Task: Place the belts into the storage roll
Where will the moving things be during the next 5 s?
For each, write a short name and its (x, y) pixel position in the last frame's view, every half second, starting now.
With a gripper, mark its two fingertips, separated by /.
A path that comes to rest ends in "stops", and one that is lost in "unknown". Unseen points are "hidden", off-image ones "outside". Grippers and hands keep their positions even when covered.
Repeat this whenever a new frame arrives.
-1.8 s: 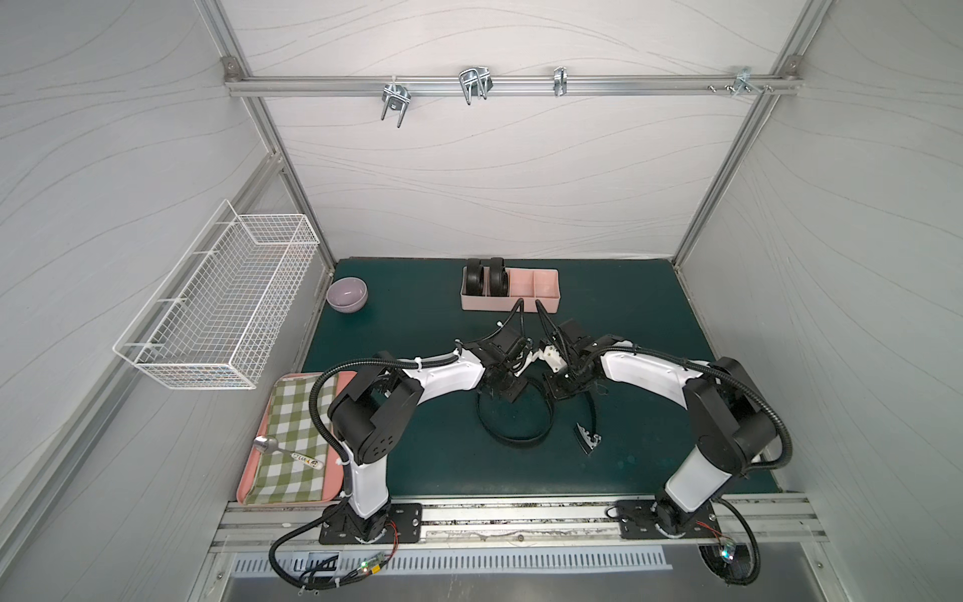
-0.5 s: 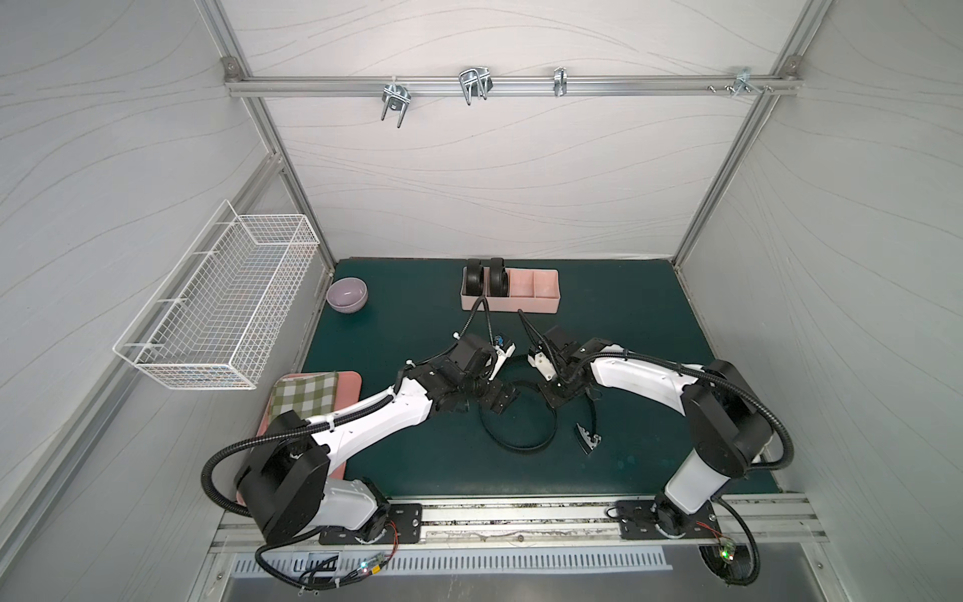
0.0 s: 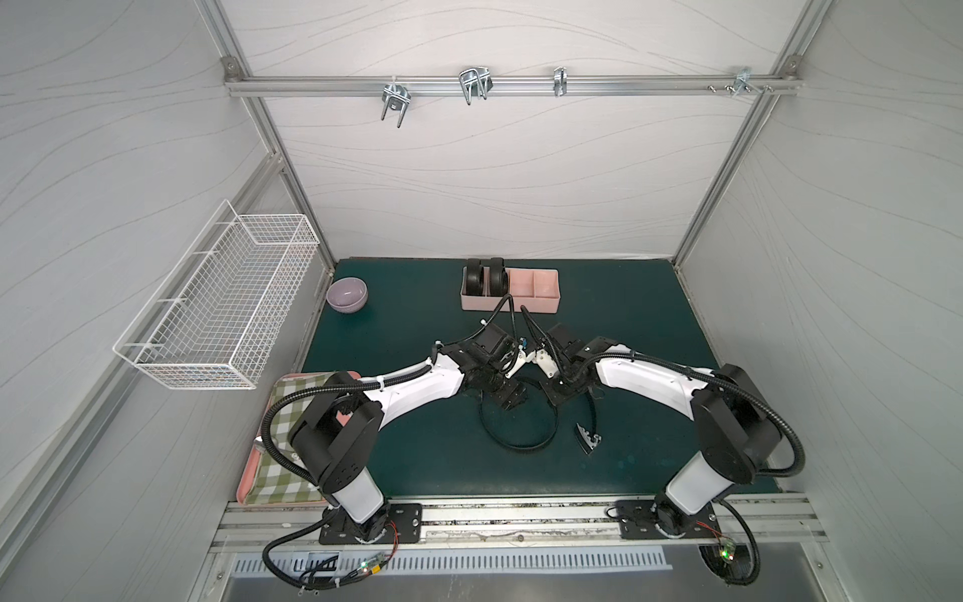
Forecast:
black belt with silver buckle: (539, 414) (539, 414) (539, 414) (546, 404) (538, 400) (526, 397) (512, 395) (510, 402) (517, 407) stops
left gripper: (515, 409)/(528, 397) (508, 406)/(518, 397) (503, 406)/(510, 400) (500, 402)/(506, 398) (495, 389)/(501, 387) (488, 374)/(495, 374) (482, 363)/(490, 364) (491, 371)/(497, 371) (500, 377)/(506, 375) stops
right gripper: (554, 406)/(548, 399) (556, 408)/(550, 400) (553, 404)/(548, 397) (564, 384)/(560, 377) (563, 393)/(559, 385) (557, 411)/(553, 402) (544, 421)/(541, 412) (531, 408)/(528, 398) (527, 402)/(522, 391) stops

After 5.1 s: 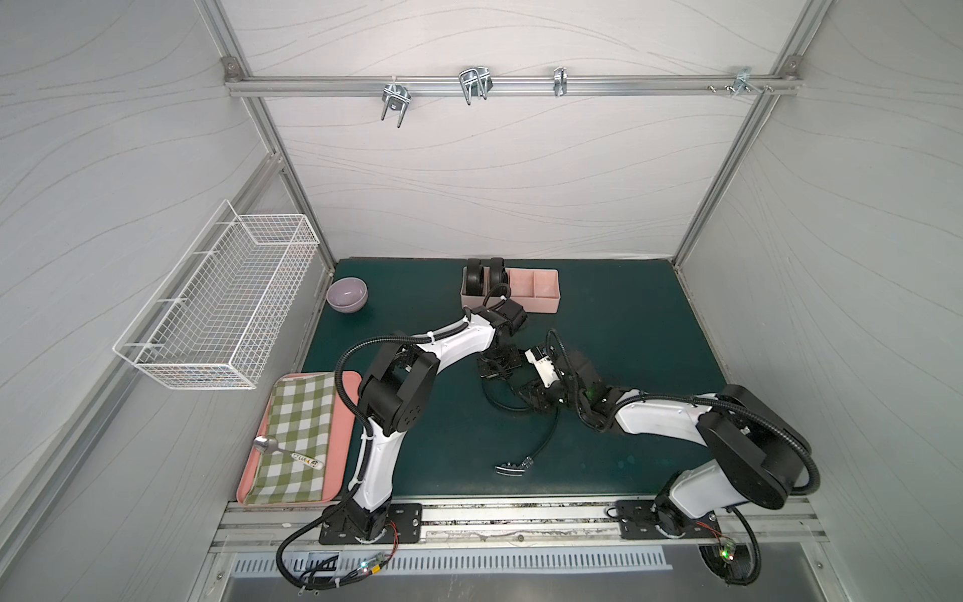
black belt with silver buckle: (519, 406) (519, 406) (520, 406) (521, 406) (522, 406) (523, 406) (521, 404) (515, 397) (508, 391) (502, 390) (497, 395)
left gripper: (500, 378)/(509, 375) (498, 378)/(507, 375) (497, 378)/(506, 375) (500, 390)/(511, 385) (506, 420)/(520, 410) (512, 450)/(529, 435) (507, 459)/(523, 444) (484, 438)/(497, 428) (461, 416)/(470, 413) (439, 386)/(447, 385) (437, 363)/(447, 363)
right gripper: (528, 403)/(522, 391) (525, 403)/(519, 391) (522, 403)/(516, 391) (525, 403)/(519, 391) (532, 403)/(526, 392) (539, 402)/(533, 393) (543, 402)/(537, 393) (542, 404)/(536, 395) (541, 406)/(535, 397) (536, 418)/(530, 409) (534, 432)/(528, 423)

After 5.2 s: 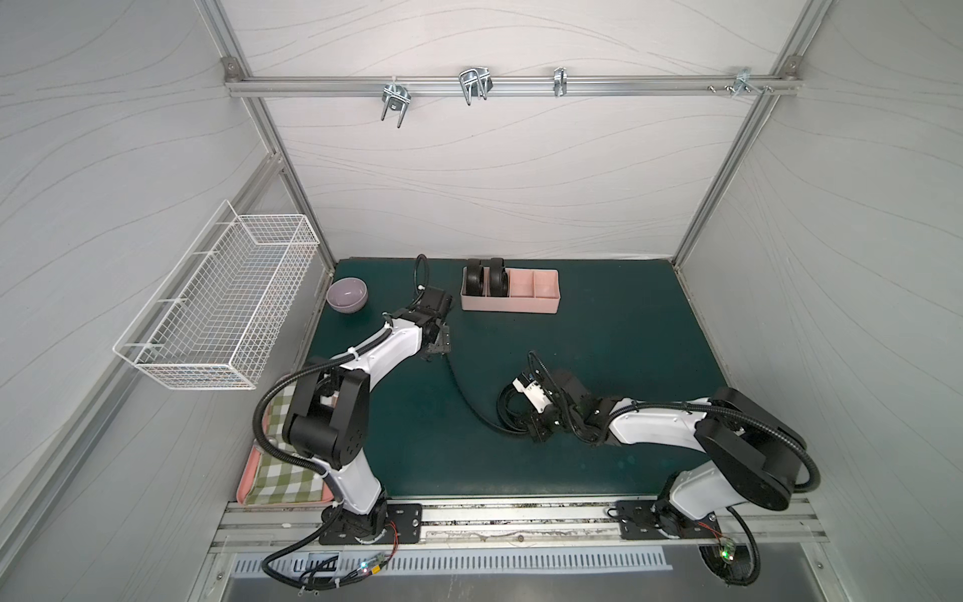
black belt with silver buckle: (495, 397) (497, 397) (504, 396) (510, 395) (515, 394) (515, 394) (512, 397) stops
left gripper: (436, 354)/(447, 354) (454, 403)/(466, 392) (471, 394)/(480, 387) (486, 383)/(493, 379) (500, 370)/(506, 366) (512, 355)/(518, 350) (514, 351)/(521, 347) (495, 357)/(501, 346) (465, 373)/(467, 348) (464, 427)/(467, 405) (478, 436)/(481, 415)
right gripper: (533, 438)/(527, 429) (533, 438)/(527, 429) (536, 439)/(530, 430) (541, 441)/(535, 432) (537, 445)/(531, 436) (523, 455)/(517, 446) (516, 465)/(510, 456) stops

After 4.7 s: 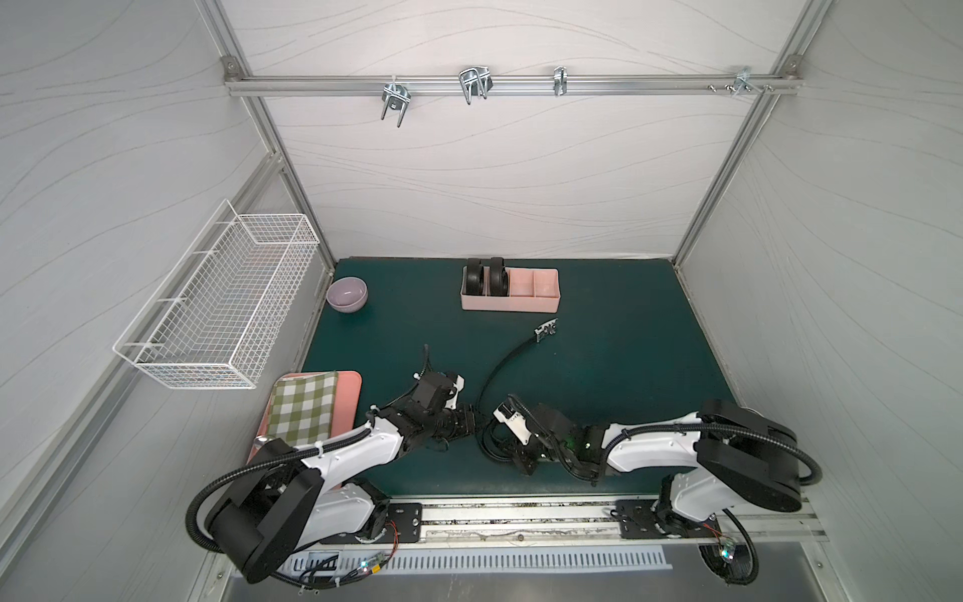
left gripper: (472, 435)/(476, 414) (483, 436)/(486, 417) (484, 439)/(491, 427) (479, 443)/(487, 432) (471, 445)/(478, 438) (466, 447)/(474, 441) (466, 447)/(474, 441) (466, 447)/(474, 441) (466, 446)/(474, 440) (466, 441)/(474, 436) (468, 430)/(475, 426)
right gripper: (521, 470)/(515, 459) (521, 470)/(515, 459) (521, 470)/(515, 459) (532, 469)/(519, 451) (537, 412)/(523, 397) (537, 387)/(520, 376) (537, 391)/(519, 382) (537, 382)/(521, 374) (532, 364)/(523, 360) (537, 369)/(528, 366) (546, 377)/(537, 372)

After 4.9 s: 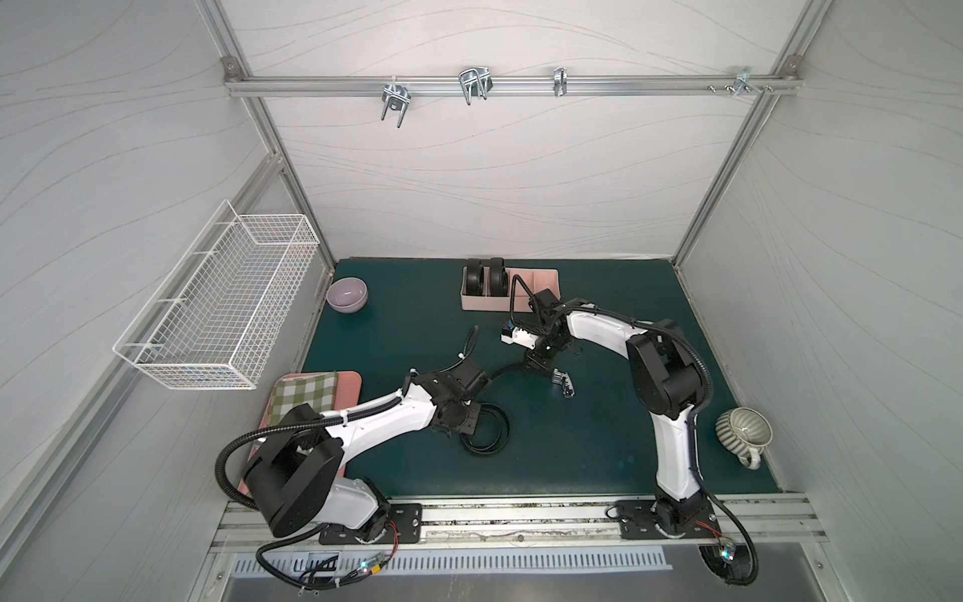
black belt with silver buckle: (507, 405) (523, 404) (540, 404) (552, 402) (559, 401) (554, 394) (524, 405) (498, 379) stops
left gripper: (465, 433)/(472, 429) (475, 422)/(482, 418) (485, 411)/(493, 408) (492, 405)/(499, 402) (494, 405)/(501, 402) (492, 382)/(500, 380) (492, 363)/(500, 363) (491, 363)/(498, 363) (493, 365)/(501, 364) stops
right gripper: (542, 375)/(533, 370) (558, 384)/(550, 378) (574, 392)/(568, 385) (590, 395)/(584, 387) (604, 393)/(598, 386) (598, 402)/(592, 394) (534, 427)/(530, 414) (557, 403)/(540, 388) (548, 385)/(533, 373) (539, 366)/(525, 357) (533, 372)/(519, 362)

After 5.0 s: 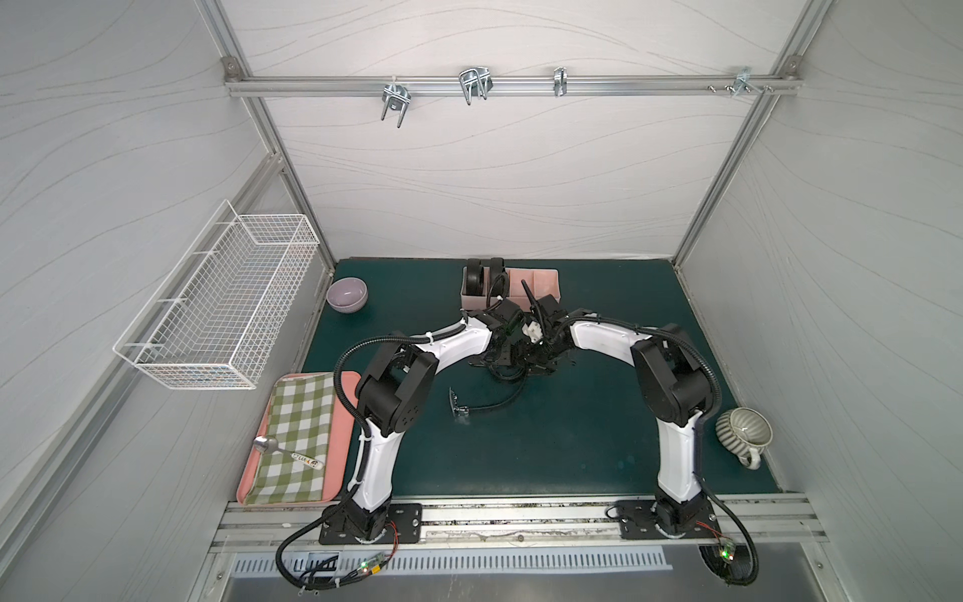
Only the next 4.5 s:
black belt with silver buckle: (500, 379) (500, 379) (500, 380) (500, 383) (502, 388) (514, 405) (524, 418) stops
left gripper: (498, 367)/(506, 366) (499, 370)/(507, 368) (499, 373)/(507, 369) (496, 379)/(502, 362) (494, 385)/(497, 356) (502, 396)/(508, 371) (507, 404)/(515, 381) (510, 403)/(515, 381) (511, 408)/(520, 390) (509, 411)/(518, 396)
right gripper: (533, 373)/(519, 363) (534, 379)/(523, 370) (535, 384)/(526, 375) (538, 385)/(529, 376) (540, 386)/(533, 378) (544, 393)/(536, 387) (548, 400)/(540, 394) stops

